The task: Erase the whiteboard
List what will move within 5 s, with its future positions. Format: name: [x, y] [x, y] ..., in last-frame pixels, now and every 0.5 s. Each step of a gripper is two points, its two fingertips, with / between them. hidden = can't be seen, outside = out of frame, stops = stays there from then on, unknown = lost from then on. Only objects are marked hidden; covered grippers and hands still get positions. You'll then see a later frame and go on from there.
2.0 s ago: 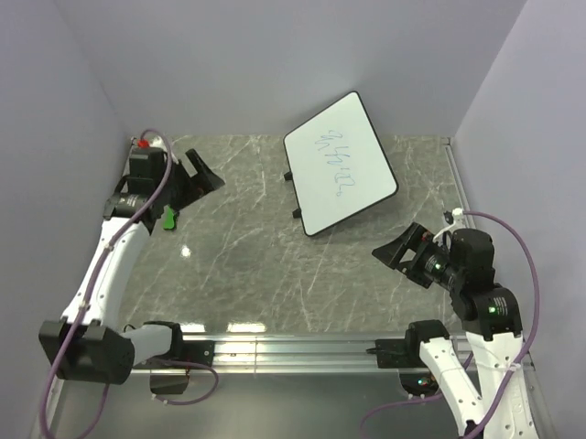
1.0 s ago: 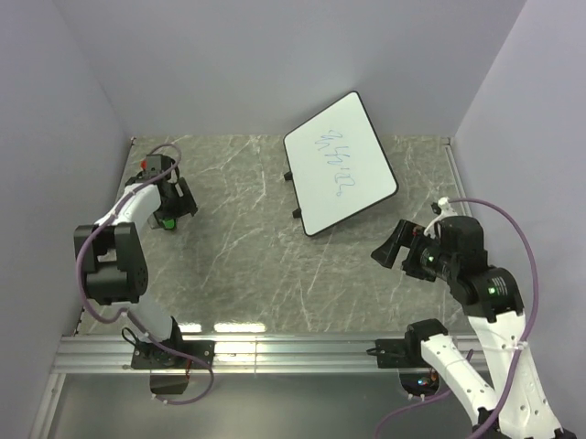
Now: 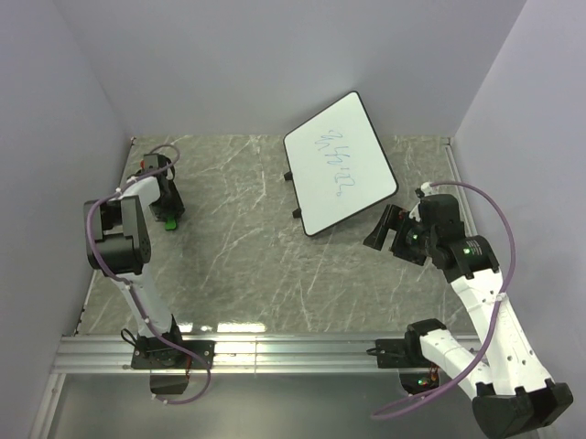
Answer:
green eraser: [170, 219] [173, 221] [185, 215] [235, 194] [294, 182] [334, 173] [347, 188] [324, 198] [344, 191] [325, 187] [341, 196]
black-framed whiteboard: [339, 164] [339, 164] [339, 164] [339, 164] [339, 164] [337, 165] [339, 170] [340, 172] stops
robot's left gripper: [168, 220]/[180, 215] [170, 226]/[181, 221] [177, 225]/[184, 221] [254, 166]/[261, 164] [293, 185]/[300, 184] [327, 171]/[334, 170] [354, 196]/[361, 195] [315, 206]/[322, 204] [360, 199]/[366, 200] [311, 189]/[317, 188] [338, 198]/[343, 199]
robot's right gripper: [366, 241]/[393, 251] [366, 244]/[394, 254] [376, 199]/[406, 210] [392, 154]/[417, 170] [372, 155]/[386, 166] [369, 170]/[369, 170] [369, 181]/[369, 181] [370, 182]/[370, 182] [369, 184]/[369, 184] [367, 187]/[368, 187] [366, 192]/[367, 192]

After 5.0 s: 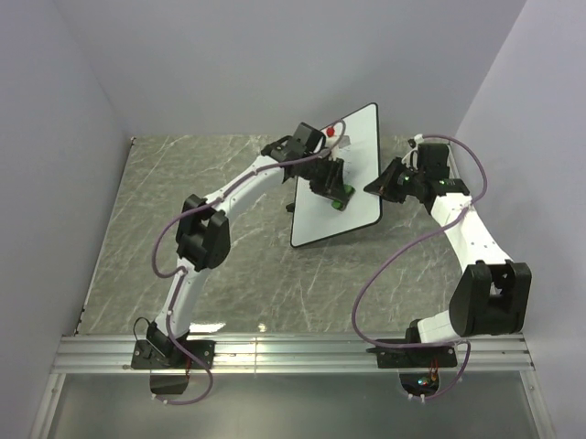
green eraser: [342, 197] [330, 185] [318, 174] [315, 166] [313, 161] [320, 171] [330, 173] [333, 168] [345, 166] [325, 157] [294, 153]
black-framed whiteboard: [338, 177] [336, 176] [331, 177] [326, 179] [321, 181] [322, 183] [322, 183] [320, 184] [315, 185] [310, 187] [309, 187]
robot's left gripper: [342, 200]/[347, 201] [328, 188]/[334, 188] [308, 181]/[314, 180] [348, 173]/[352, 173] [309, 172]/[314, 171] [318, 176]/[323, 176] [335, 178]/[341, 180] [293, 172]/[299, 172] [339, 168]/[345, 170] [327, 161]/[332, 162] [292, 156]/[298, 156]
robot's right gripper: [366, 192]/[367, 192] [364, 194]/[365, 195] [355, 207]/[356, 208] [347, 199]/[348, 199] [347, 203]/[347, 203] [346, 208]/[346, 208] [344, 210]/[345, 210] [341, 214]/[342, 215] [338, 214]/[339, 215] [334, 218]/[335, 219] [331, 218]/[333, 219]

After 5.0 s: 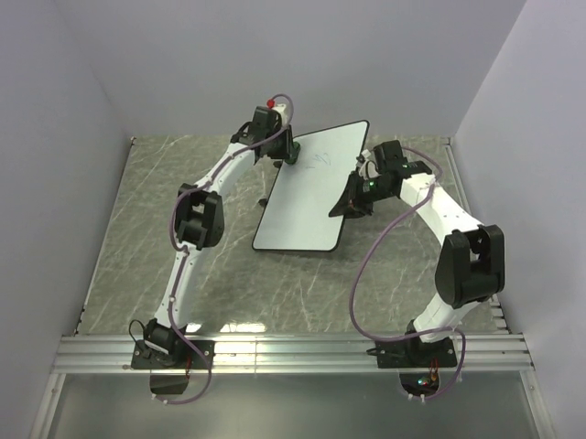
green eraser: [292, 153] [328, 158] [312, 152] [315, 148] [338, 152] [299, 152] [322, 156] [331, 153] [301, 149] [300, 149] [275, 148]
robot's left gripper: [293, 157]/[298, 157] [327, 163]/[333, 164] [301, 156]/[306, 155] [319, 149]/[324, 149] [345, 153]/[350, 154] [293, 160]/[298, 159] [329, 161]/[334, 162] [328, 155]/[333, 155] [302, 154]/[307, 154] [308, 156]/[313, 156] [249, 125]/[254, 123]

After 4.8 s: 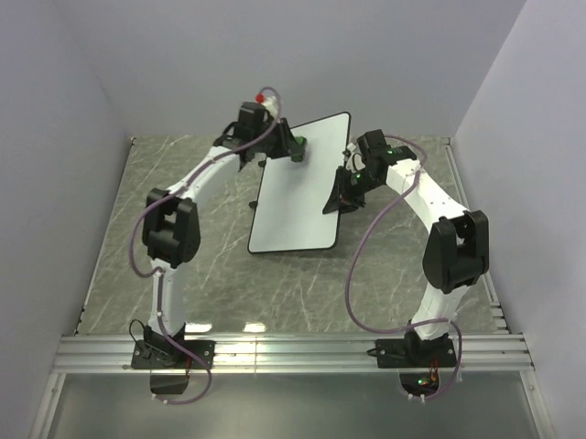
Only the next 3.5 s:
green eraser: [299, 149] [248, 147] [212, 181] [192, 214] [199, 222] stops
robot's left gripper: [296, 151]/[301, 150] [237, 141]/[243, 138] [195, 185]/[201, 182] [177, 224]/[202, 211] [168, 199]/[195, 184] [167, 164]/[195, 144] [168, 140]/[196, 120] [172, 142]/[198, 122]
robot's right gripper: [326, 213]/[329, 214] [323, 190]/[340, 197] [342, 161]/[363, 172] [367, 181]/[389, 192] [373, 187]/[396, 199] [387, 205]/[407, 219] [389, 250]/[409, 259] [399, 251]/[423, 259]

